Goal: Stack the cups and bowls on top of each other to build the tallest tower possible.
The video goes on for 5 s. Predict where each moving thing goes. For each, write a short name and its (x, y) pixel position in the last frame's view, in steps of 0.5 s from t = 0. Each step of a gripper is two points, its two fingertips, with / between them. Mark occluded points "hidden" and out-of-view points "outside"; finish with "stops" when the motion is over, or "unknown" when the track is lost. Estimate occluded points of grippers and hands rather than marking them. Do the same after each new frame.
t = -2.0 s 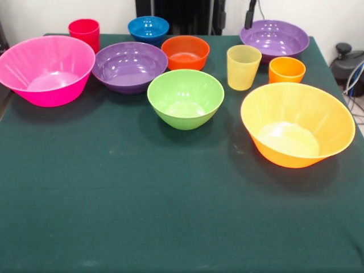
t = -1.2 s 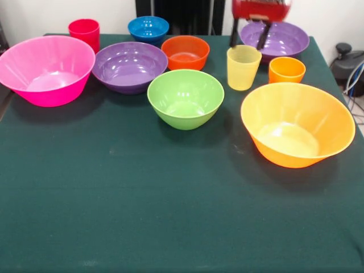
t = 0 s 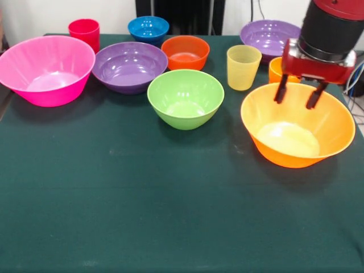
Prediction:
gripper: (308, 107)/(285, 103) (341, 122)/(316, 118) (362, 126)/(338, 121) outside/(344, 121) (356, 126)/(335, 121) (351, 132)/(330, 127) (349, 135)/(329, 129) (349, 135)/(328, 129) (351, 135)/(330, 130) stops

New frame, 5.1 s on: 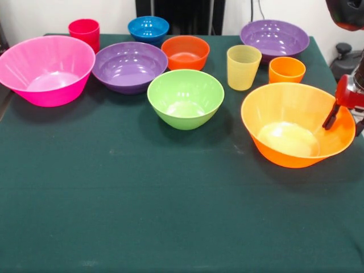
large orange bowl: (297, 125) (299, 125) (302, 124) (304, 124) (305, 126) (306, 129) (305, 131) (301, 131) (299, 130) (301, 131) (296, 129)
gripper: (353, 136)/(332, 130) (360, 138)/(339, 132) (351, 135)/(347, 134) (351, 133)/(350, 132) (357, 133)/(353, 132) (363, 138)/(341, 132) (363, 146)/(340, 140) (350, 147)/(348, 146) (350, 147)/(348, 146) (360, 142)/(358, 141) (351, 128)/(351, 128)

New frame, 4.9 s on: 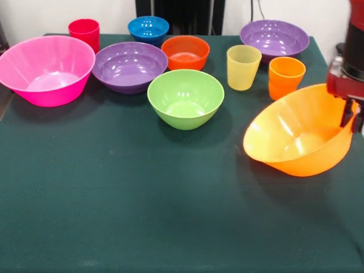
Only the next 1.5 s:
large orange bowl: (302, 131) (272, 121) (263, 69) (288, 66)
green bowl: (185, 99) (185, 99) (177, 96) (177, 96)
yellow cup: (243, 67) (243, 67) hidden (229, 51)
gripper: (354, 131)/(354, 131) (315, 112)/(315, 112) (291, 67)/(291, 67) (311, 70)/(311, 70)

